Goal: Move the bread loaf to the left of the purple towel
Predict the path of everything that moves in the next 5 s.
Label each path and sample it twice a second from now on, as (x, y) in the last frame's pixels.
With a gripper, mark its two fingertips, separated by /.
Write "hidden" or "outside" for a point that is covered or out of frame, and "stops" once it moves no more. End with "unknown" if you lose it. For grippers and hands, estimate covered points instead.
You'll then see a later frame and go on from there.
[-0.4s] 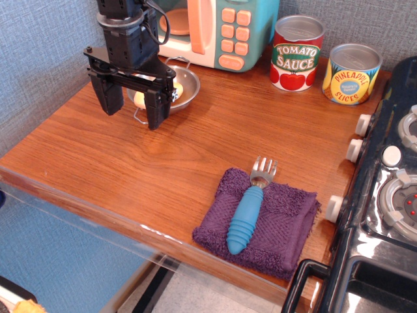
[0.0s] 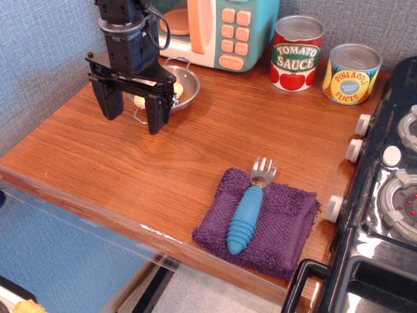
yellow bread loaf: (158, 94) (158, 94) (158, 94) (154, 85) (149, 69) (122, 70) (128, 132) (144, 155) (149, 171) (150, 177) (150, 177)
black robot gripper: (113, 118)/(155, 132) (122, 106)/(163, 118) (132, 94)/(172, 104) (136, 82)/(172, 91) (136, 70)/(167, 79) (111, 70)/(147, 81) (117, 131)/(152, 143) (132, 151)/(167, 166) (129, 156)/(169, 172) (115, 131)/(161, 144) (108, 119)/(154, 132)

